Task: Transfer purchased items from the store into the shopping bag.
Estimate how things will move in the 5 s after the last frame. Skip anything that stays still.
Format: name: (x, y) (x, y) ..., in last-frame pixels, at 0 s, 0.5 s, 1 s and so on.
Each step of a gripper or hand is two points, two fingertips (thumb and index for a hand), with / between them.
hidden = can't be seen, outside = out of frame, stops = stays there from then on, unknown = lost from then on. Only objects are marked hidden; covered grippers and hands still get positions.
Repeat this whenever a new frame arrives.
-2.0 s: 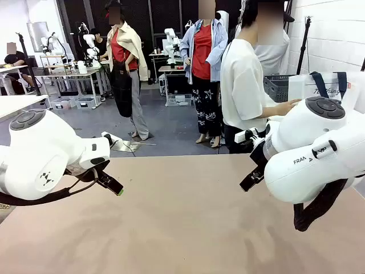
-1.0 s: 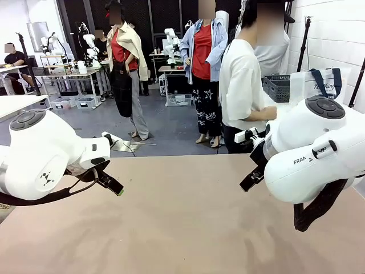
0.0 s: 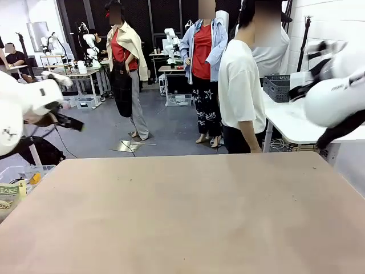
translucent white shopping bag with navy handles: (319, 93) (319, 93) (319, 93) (319, 93) (319, 93) (298, 92) (277, 91) (248, 93) (219, 102) (208, 116) (189, 123)
hand on the left: (262, 158)/(258, 163) (261, 158)/(257, 163) (270, 141)/(269, 146) (283, 119)/(284, 125) (295, 98)/(299, 104) (271, 99)/(276, 104) (247, 100)/(253, 105) (219, 103)/(224, 107) (197, 108)/(200, 111) (195, 110)/(197, 115) outside
hand on the right: outside outside outside outside outside outside outside (244, 141)/(248, 144) (241, 148)/(245, 150) (248, 154)/(252, 159) (246, 155)/(250, 160)
robot's left gripper: (78, 129)/(55, 122) (18, 143)/outside stops
robot's right gripper: (326, 92)/(298, 96) outside/(354, 101) outside/(351, 106) stops

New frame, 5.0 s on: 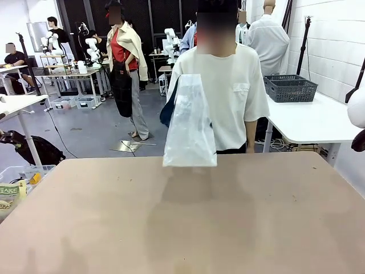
translucent white shopping bag with navy handles: (189, 123) (187, 171) stops
hand on the left: outside (181, 129)/(177, 138) (180, 133)/(177, 141) outside outside outside outside (206, 154)/(203, 160) (237, 128)/(236, 134) (265, 106)/(266, 111) (282, 100)/(284, 105)
hand on the right: (246, 155)/(250, 160) (245, 155)/(248, 160) (242, 156)/(245, 162) (238, 156)/(241, 162) (240, 156)/(244, 162) (238, 154)/(242, 158) (241, 141)/(246, 144) (247, 123)/(253, 124) outside outside outside
robot's left gripper: (17, 145)/outside (17, 145)/outside (17, 145)/outside (52, 135)/(26, 131) (128, 103)/(107, 95) (151, 94)/(132, 85) (154, 96)/(134, 88) (171, 108)/(152, 100) (184, 115)/(166, 107) (187, 118)/(169, 110) (189, 123)/(171, 115)
robot's right gripper: outside/(353, 105) outside/(353, 105) outside/(353, 105) (356, 99)/(326, 96) (274, 76)/(248, 75) (267, 73)/(242, 71) (263, 76)/(238, 74) (234, 91)/(209, 91) (217, 109)/(192, 112) (211, 120)/(187, 124) (209, 127)/(184, 130)

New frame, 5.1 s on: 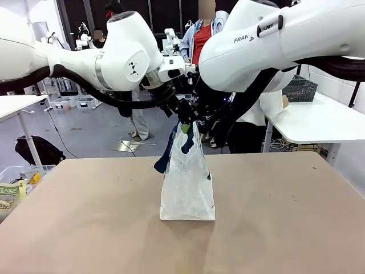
translucent white shopping bag with navy handles: (186, 172) (186, 172) (186, 171) (185, 169) (185, 168) (184, 166) (184, 164) (185, 164) (174, 165) (164, 164) (161, 163)
dark gray plastic basket: (290, 88) (290, 89) (289, 90) hidden hidden hidden hidden hidden hidden hidden (244, 134)
hand on the left: (286, 99)/(288, 104) (293, 86)/(301, 89) (290, 86)/(302, 93) outside outside outside outside outside outside outside outside
robot's left gripper: (189, 124)/(172, 116) (188, 126)/(174, 119) (183, 127)/(177, 124) (175, 124)/(174, 124) (164, 121)/(163, 120) (161, 121)/(160, 121) (161, 121)/(160, 121) (166, 122)/(158, 120) (128, 133)/(120, 130) (122, 132)/(118, 130) (121, 129)/(120, 129)
robot's right gripper: (208, 128)/(184, 131) (206, 133)/(187, 136) (199, 135)/(192, 136) (199, 134)/(198, 134) (199, 124)/(198, 124) (202, 125)/(201, 125) (201, 128)/(201, 128) (212, 135)/(211, 135) (212, 136)/(211, 136) (211, 138)/(211, 138) (206, 138)/(205, 138)

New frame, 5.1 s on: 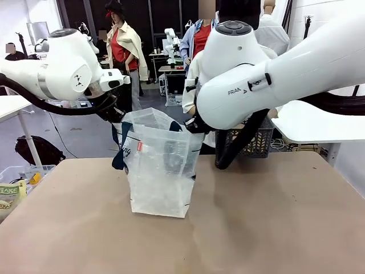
translucent white shopping bag with navy handles: (160, 163) (147, 163) (147, 165) stops
dark gray plastic basket: (244, 134) (245, 147) (246, 160) (248, 173) (249, 179) stops
brown spiral notebook: hidden (245, 148) (247, 162) (249, 176) (250, 182) (250, 182) (250, 182) (250, 182) (250, 182) (251, 181) (252, 167)
hand on the left: outside outside outside (214, 147)/(213, 180) (214, 147)/(213, 180) (214, 147)/(213, 180) (214, 147)/(213, 180) (214, 147)/(213, 180) (228, 162)/(225, 180) (241, 172)/(235, 179) (246, 170)/(236, 173)
hand on the right: (269, 112)/(276, 118) (262, 115)/(269, 127) (265, 127)/(271, 138) (267, 139)/(273, 150) (268, 144)/(273, 154) stops
robot's left gripper: (119, 129)/(119, 128) (109, 129)/(109, 128) (112, 134)/(112, 134) stops
robot's right gripper: (201, 139)/(200, 139) (185, 141)/(185, 141) stops

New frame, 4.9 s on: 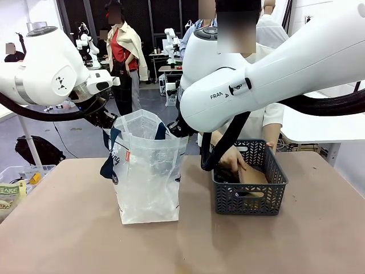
brown spiral notebook: (253, 178) (246, 123) hidden (156, 114) (149, 156) (149, 186) stops
black scissors: (228, 178) (228, 178) (228, 178) (228, 178) (228, 178) (228, 178) (228, 178) (229, 178) (231, 172) (234, 157) hidden
white marker pen: hidden (241, 178) (241, 178) (241, 178) (241, 178) (241, 178) (241, 178) (235, 177) (232, 171) (240, 156) hidden
hand on the left: (246, 170)/(236, 173) outside outside (154, 95)/(152, 97) outside (244, 162)/(238, 174) (242, 169)/(237, 179) (243, 178)/(234, 182) (247, 177)/(236, 176) (253, 164)/(244, 163) outside

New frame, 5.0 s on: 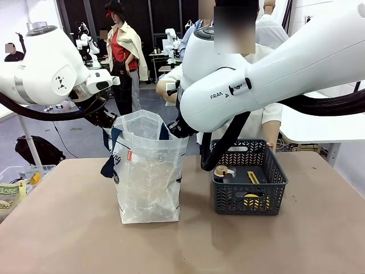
black scissors: hidden (158, 115) (149, 128) hidden hidden hidden hidden hidden hidden hidden hidden
white marker pen: hidden (162, 111) (149, 126) hidden hidden hidden hidden hidden hidden hidden hidden
tape roll in clear dispenser: (224, 172) (224, 172) (224, 172) (224, 172) (225, 172) (232, 163) (192, 125) hidden hidden hidden hidden
hand on the left: outside (167, 117)/(160, 118) (156, 129)/(148, 138) outside (235, 171)/(228, 172) (239, 166)/(232, 167) (196, 130)/(187, 130) (198, 128)/(188, 133) (241, 154)/(231, 167) (242, 173)/(228, 181) (240, 181)/(230, 187)

